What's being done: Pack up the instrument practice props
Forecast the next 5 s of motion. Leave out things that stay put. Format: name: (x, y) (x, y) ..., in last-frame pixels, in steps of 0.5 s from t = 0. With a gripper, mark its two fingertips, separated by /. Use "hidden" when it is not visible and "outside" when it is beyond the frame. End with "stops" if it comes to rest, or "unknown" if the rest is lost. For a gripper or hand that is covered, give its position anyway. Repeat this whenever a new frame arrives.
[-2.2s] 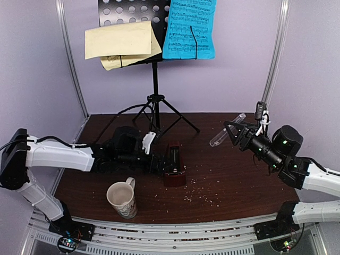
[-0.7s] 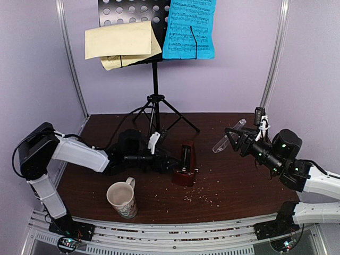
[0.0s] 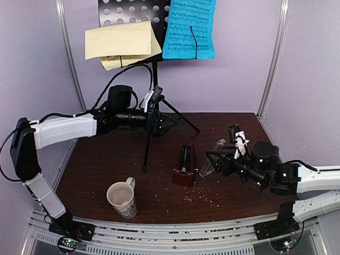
dark red metronome: (184, 166) (184, 166) (184, 166) (183, 168) (182, 168) (182, 168) (182, 167) (183, 165) (183, 165) (186, 165) (193, 167)
clear plastic metronome cover: (212, 158) (205, 163) (205, 163) (206, 165) (200, 166) (196, 167) (196, 168) (200, 162) (206, 159) (210, 159) (214, 158)
left gripper: (176, 124)/(177, 122) (183, 133)/(184, 130) (194, 140)/(196, 137) (192, 145)/(195, 142) (189, 147)/(191, 145) (180, 144)/(182, 141) (174, 151)/(176, 149) (174, 161)/(176, 158) (176, 172)/(178, 168) (181, 177)/(184, 173) (188, 184)/(191, 179)
right gripper: (207, 155)/(212, 152) (199, 160)/(206, 157) (199, 159)/(206, 157) (200, 162)/(207, 159) (195, 164)/(203, 161) (190, 165)/(198, 163) (190, 166)/(199, 164) (196, 161)/(203, 159) (202, 155)/(209, 154) (205, 154)/(212, 153) (208, 153)/(216, 152)

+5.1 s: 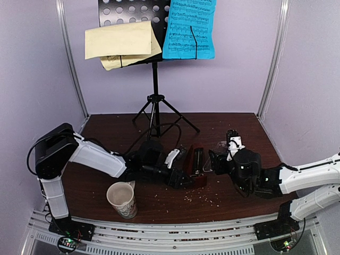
clear plastic metronome cover: (215, 157) (214, 162) (199, 166) (198, 167) (198, 167) (198, 167) (198, 167) (198, 167) (198, 166) stops
left gripper: (190, 185)/(193, 181) (168, 139)/(170, 137) (145, 124)/(147, 121) stops
right gripper: (209, 152)/(217, 152) (208, 157)/(216, 156) (194, 163)/(204, 161) (194, 163)/(203, 162) (193, 164)/(203, 162) stops

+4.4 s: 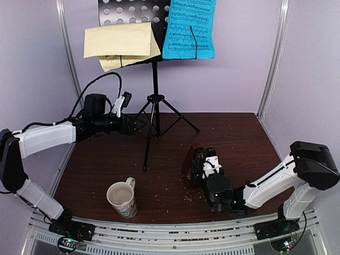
left gripper: (145, 126)/(147, 123) (145, 126)/(147, 124) (145, 126)/(147, 124) (149, 128)/(151, 124) (160, 134)/(164, 124) (192, 151)/(198, 146) (202, 152)/(208, 147) (201, 156)/(206, 151) (201, 157)/(206, 152) (203, 166)/(210, 156) (196, 161)/(202, 150)
right gripper: (192, 163)/(203, 162) (191, 163)/(203, 161) (190, 165)/(203, 162) (196, 169)/(216, 161) (222, 171)/(220, 154) (225, 171)/(221, 156) (225, 173)/(221, 157) (226, 174)/(222, 158) (226, 173)/(222, 157) (224, 169)/(221, 154) (222, 170)/(218, 157)

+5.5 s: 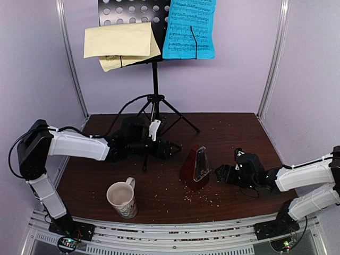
dark red metronome: (195, 169) (195, 169) (195, 173) (195, 176) (195, 178) (195, 178) (195, 178) (198, 171) (202, 167) stops
clear plastic metronome cover: (201, 165) (201, 165) (202, 168) (202, 172) (202, 174) (202, 174) (202, 174) (207, 166) (212, 158) stops
left gripper: (175, 155)/(181, 148) (179, 157)/(185, 151) (178, 164)/(184, 158) (177, 172)/(183, 165) (176, 175)/(182, 169) (174, 170)/(180, 164) (174, 169)/(180, 163) (174, 169)/(180, 163) (180, 161)/(187, 156) (202, 161)/(207, 155) (207, 159)/(211, 153)
right gripper: (219, 181)/(216, 170) (218, 183)/(214, 174) (215, 179)/(212, 169) (212, 174)/(210, 164) (217, 182)/(211, 170) (213, 207)/(206, 194) (204, 209)/(198, 197) (209, 197)/(206, 185) (217, 184)/(215, 171) (224, 182)/(220, 168) (221, 184)/(216, 170)

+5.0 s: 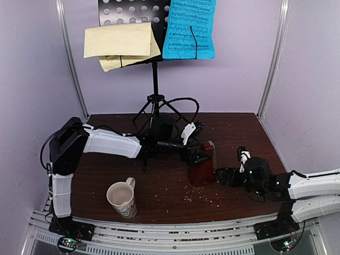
dark red metronome: (203, 166) (202, 162) (202, 158) (201, 155) (200, 152) (199, 151) (200, 153) (200, 160) (201, 164) (201, 165) (202, 167)
clear plastic metronome cover: (214, 157) (213, 153) (211, 149) (210, 145) (209, 142) (208, 140) (209, 142) (210, 151) (211, 156) (211, 158) (211, 160)
left gripper: (207, 159)/(211, 153) (207, 156)/(209, 149) (206, 152)/(209, 145) (205, 148)/(208, 142) (204, 145)/(207, 139) (203, 143)/(206, 138) (202, 145)/(206, 140) (201, 157)/(205, 150) (196, 164)/(201, 160) (169, 144)/(173, 139) (149, 131)/(153, 127)
right gripper: (221, 184)/(216, 170) (221, 184)/(216, 170) (213, 183)/(209, 170) (205, 183)/(202, 170) (199, 182)/(197, 170) (201, 183)/(198, 170) (203, 180)/(200, 168) (217, 170)/(210, 156) (221, 159)/(208, 144) (214, 159)/(204, 149) (209, 161)/(201, 153)

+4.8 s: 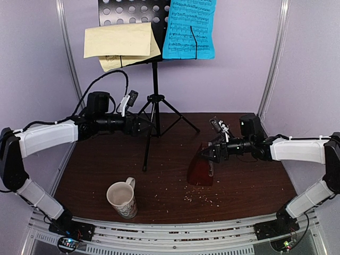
dark red metronome: (201, 166) (203, 167) (225, 154) (236, 148) (237, 147) stops
clear plastic metronome cover: (211, 159) (212, 163) (229, 149) (239, 142) (241, 141) stops
black tripod music stand: (155, 74) (155, 74) (155, 74) (155, 74) (155, 74) (155, 74) (155, 74) (167, 80) (181, 85) stops
folded yellow sheet music: (122, 46) (122, 46) (122, 46) (122, 46) (122, 46) (122, 46) (123, 46) (132, 48) (142, 50) stops
blue sheet music: (190, 29) (190, 29) (190, 29) (190, 29) (190, 29) (189, 29) (189, 28) (208, 32) (228, 36) stops
left gripper: (151, 130)/(155, 125) (146, 134)/(150, 130) (145, 132)/(149, 129) (145, 131)/(148, 128) (151, 127)/(153, 122) (156, 122)/(157, 117) (158, 120)/(158, 115) (167, 128)/(168, 123) (177, 136)/(178, 131) (157, 134)/(159, 128) (125, 113)/(130, 104)
right gripper: (209, 160)/(201, 152) (209, 164)/(201, 155) (226, 150)/(225, 138) (237, 139)/(239, 126) (244, 138)/(244, 124) (248, 140)/(247, 124) (249, 140)/(248, 124) (250, 136)/(248, 121) (251, 133)/(248, 117) (243, 125)/(235, 110) (203, 115)/(192, 100)

